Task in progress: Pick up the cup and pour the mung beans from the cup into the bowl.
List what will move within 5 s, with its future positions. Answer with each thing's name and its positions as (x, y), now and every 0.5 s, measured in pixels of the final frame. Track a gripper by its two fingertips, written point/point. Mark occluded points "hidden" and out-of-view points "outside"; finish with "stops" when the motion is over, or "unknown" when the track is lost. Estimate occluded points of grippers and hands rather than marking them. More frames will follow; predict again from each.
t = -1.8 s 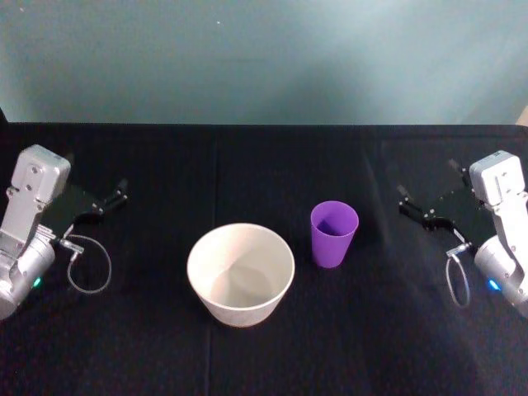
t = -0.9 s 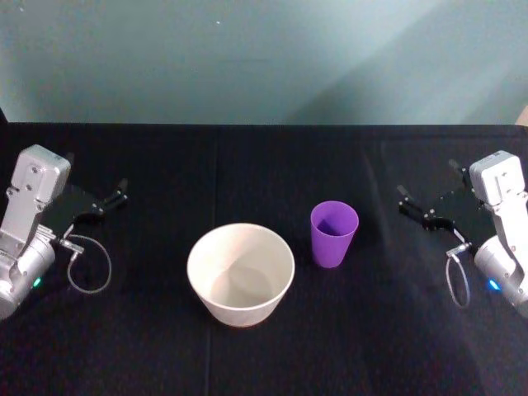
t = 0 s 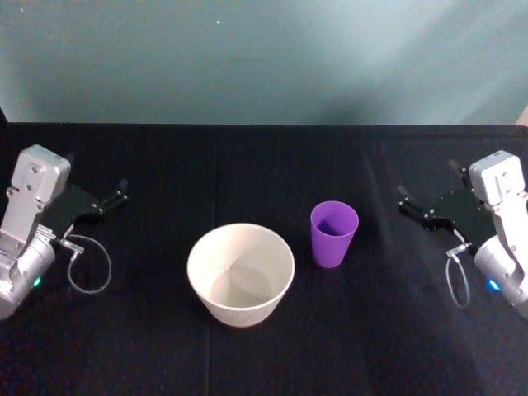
purple plastic cup: (332, 233) (332, 233) (332, 233) (332, 233) (332, 233) (332, 233) (332, 233) (332, 233) (333, 231) (335, 216) (338, 202)
robot's right gripper: (402, 192)/(449, 166) (402, 192)/(449, 166) (402, 192)/(449, 166) (402, 193)/(449, 167) (383, 233)/(427, 204) (350, 263)/(391, 232) (317, 259)/(357, 230) (303, 247)/(343, 221) (304, 240)/(344, 217) (308, 231)/(337, 214) (312, 201)/(343, 181)

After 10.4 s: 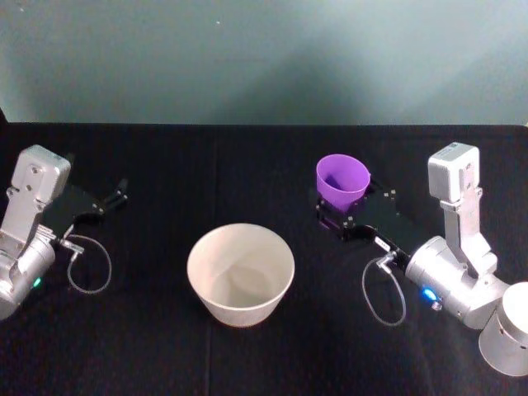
purple plastic cup: (340, 191) (339, 191) (326, 189) (310, 194) (294, 199) (283, 206) (280, 213) (276, 220) (274, 226) stops
mung beans: hidden hidden (328, 200) (317, 203) (305, 206) (297, 209) hidden hidden hidden (273, 238) (271, 240)
robot's right gripper: (312, 195)/(343, 175) (312, 196)/(343, 176) (302, 200)/(332, 173) (290, 211)/(318, 177) (278, 217)/(301, 180) (271, 226)/(287, 187) (270, 230)/(281, 190) (268, 233)/(274, 194) (265, 237)/(267, 199) (264, 240)/(262, 203) (264, 238)/(259, 202)

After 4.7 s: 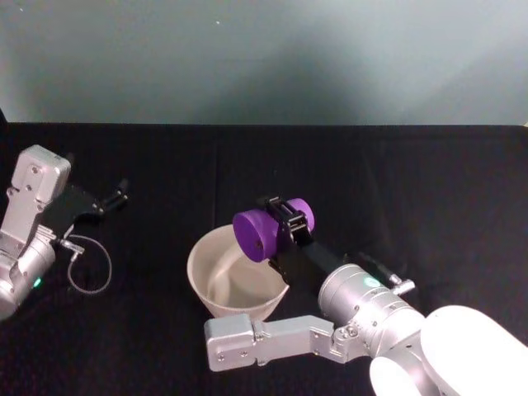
purple plastic cup: (272, 229) (271, 229) (269, 230) (269, 231) (268, 230) (268, 229) (267, 229) (265, 229) (264, 229) stops
mung beans: (273, 238) (269, 241) (266, 243) (263, 245) (259, 248) (254, 258) (246, 270) (241, 279) (241, 282) stops
robot's right gripper: (264, 239)/(261, 203) (263, 238)/(257, 202) (264, 240)/(256, 205) (264, 241)/(255, 208) (264, 240)/(253, 206) (265, 238)/(253, 206) (266, 237)/(253, 205) (264, 237)/(249, 206) (265, 237)/(247, 209) (264, 236)/(244, 210) (262, 236)/(239, 212)

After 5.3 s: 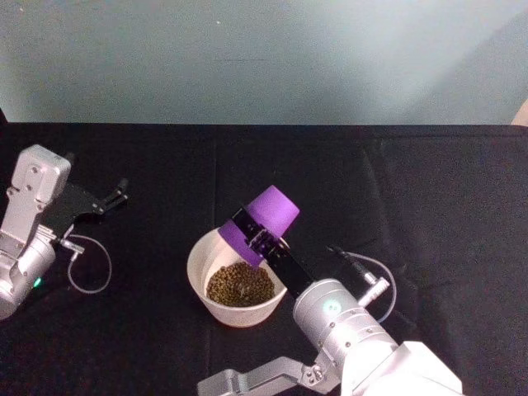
purple plastic cup: (260, 225) (253, 228) (264, 221) (293, 207) (321, 198) (327, 204) (332, 211) (333, 219) (330, 229) stops
robot's right gripper: (262, 230)/(236, 209) (256, 231)/(227, 213) (261, 228)/(240, 202) (290, 211)/(295, 173) (306, 212)/(331, 175) (319, 217)/(352, 190) (314, 217)/(346, 199) (305, 221)/(335, 204) (302, 232)/(334, 213) (304, 224)/(346, 200) (328, 195)/(374, 174)

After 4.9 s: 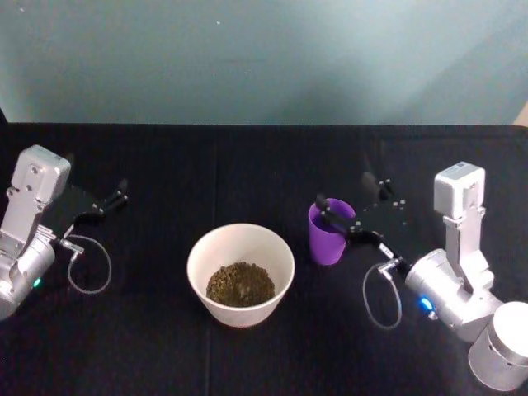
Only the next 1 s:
robot's right gripper: (317, 202)/(362, 179) (379, 183)/(430, 172) (381, 202)/(431, 192)

